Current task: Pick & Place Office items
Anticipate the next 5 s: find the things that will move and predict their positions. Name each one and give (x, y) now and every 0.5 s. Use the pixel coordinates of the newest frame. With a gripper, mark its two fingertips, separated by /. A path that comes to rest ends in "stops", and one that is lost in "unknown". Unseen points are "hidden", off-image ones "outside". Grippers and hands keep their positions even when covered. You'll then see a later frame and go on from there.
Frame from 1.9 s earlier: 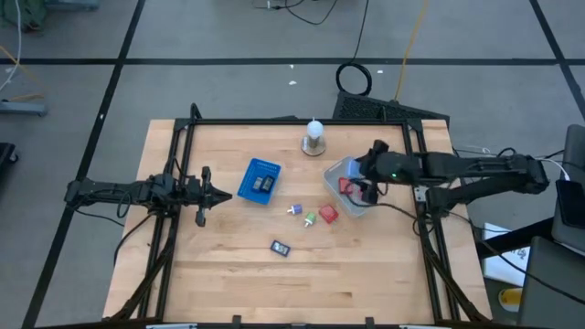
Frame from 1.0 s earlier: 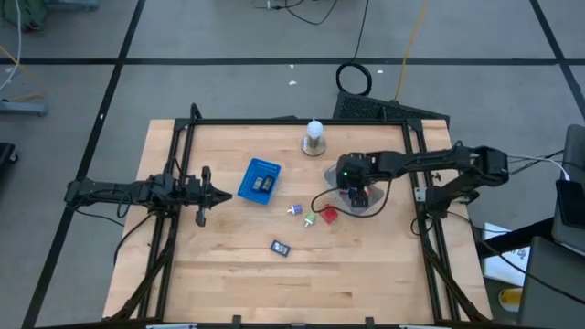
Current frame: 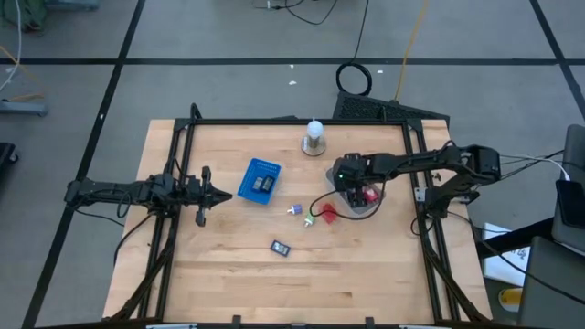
robot's right gripper: (347, 192)/(345, 174) (346, 185)/(346, 166) (371, 175)/(371, 165) (379, 185)/(379, 184) (372, 182)/(372, 182) (370, 189)/(370, 189) (369, 189)/(369, 189) (369, 189)/(369, 189) (364, 184)/(364, 184) (338, 193)/(339, 187) (324, 217)/(323, 196)

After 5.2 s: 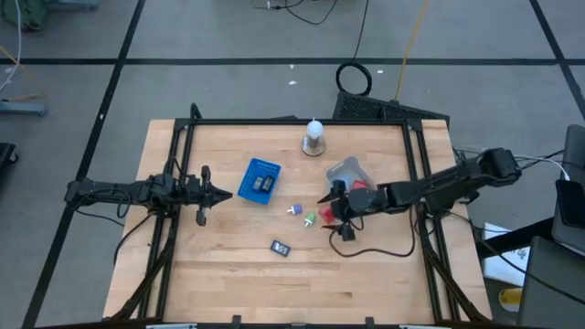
green and white stamp: (310, 219) (310, 219) (310, 219) (310, 219) (311, 220) (311, 221) (312, 221) (310, 216) (343, 187) (372, 179) (370, 184)
robot's right gripper: (322, 224)/(319, 202) (316, 235)/(307, 215) (311, 230)/(304, 211) (310, 229)/(304, 215) (309, 226)/(306, 219) (311, 227)/(307, 218) (312, 226)/(309, 218) (308, 220)/(305, 213) (340, 193)/(339, 184) (372, 183)/(371, 175) (370, 187)/(370, 179)

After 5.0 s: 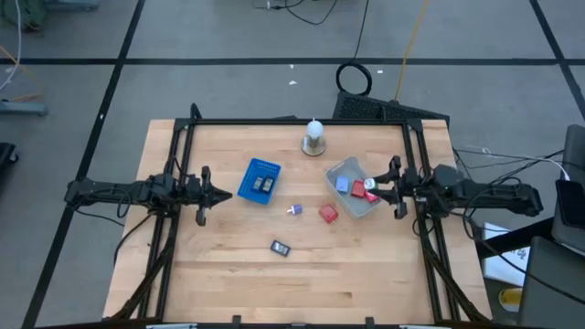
green and white stamp: (370, 184) (369, 184) (367, 184) (365, 175) (353, 181) stops
robot's right gripper: (370, 187)/(370, 179) (367, 189)/(367, 182) (367, 188)/(367, 180) (365, 177)/(366, 170) (351, 186)/(353, 179) (351, 187)/(353, 181) (350, 189)/(352, 183) (350, 190)/(353, 179) (353, 181)/(356, 171) (367, 177)/(367, 177) (377, 177)/(377, 177)

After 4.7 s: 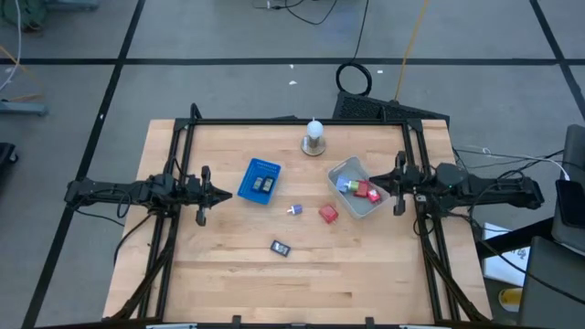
robot's left gripper: (232, 196)/(232, 197) (232, 196)/(232, 197) (232, 196)/(232, 197) (232, 196)/(232, 197) (232, 194)/(232, 195) (243, 192)/(243, 193) (272, 205)/(272, 207) (283, 241)/(283, 243) (287, 239)/(282, 256) stops

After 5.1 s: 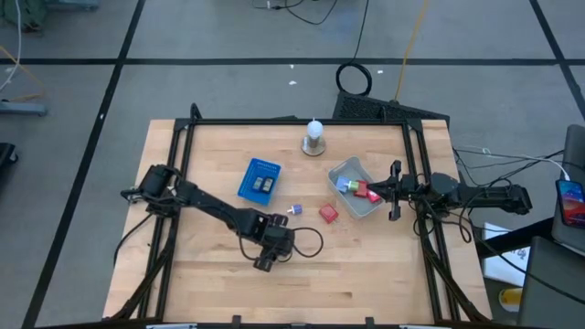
dark blue rectangular stamp: hidden hidden (271, 235) (237, 200) (232, 197) (233, 194) (237, 190) (255, 185) hidden hidden hidden
robot's left gripper: (283, 242)/(279, 253) (283, 248)/(280, 256) (272, 229)/(268, 238) (240, 195)/(240, 205) (234, 194)/(235, 203) (235, 197)/(236, 205) (234, 184)/(235, 192) (249, 176)/(251, 184) (260, 181)/(262, 188) (260, 186)/(261, 193) (260, 186)/(261, 194)

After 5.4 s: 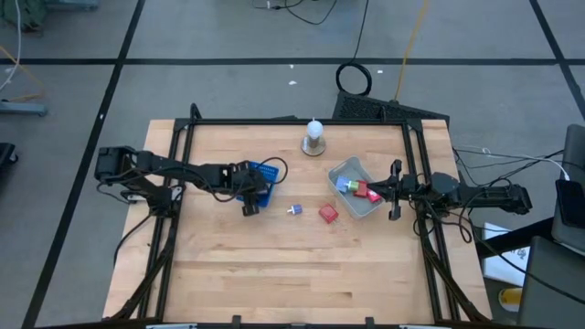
robot's left gripper: (260, 184)/(261, 196) (266, 180)/(267, 192) (250, 180)/(250, 181) (223, 183)/(223, 183) (224, 190)/(224, 190) stops
robot's right gripper: (367, 186)/(367, 186) (367, 187)/(367, 187) (367, 187)/(367, 187) (367, 187)/(367, 187) (367, 187)/(367, 187) (367, 187)/(367, 187) (368, 185)/(368, 185) (357, 189)/(357, 188) (339, 215)/(336, 202) (330, 236)/(321, 219) (326, 225)/(319, 208)

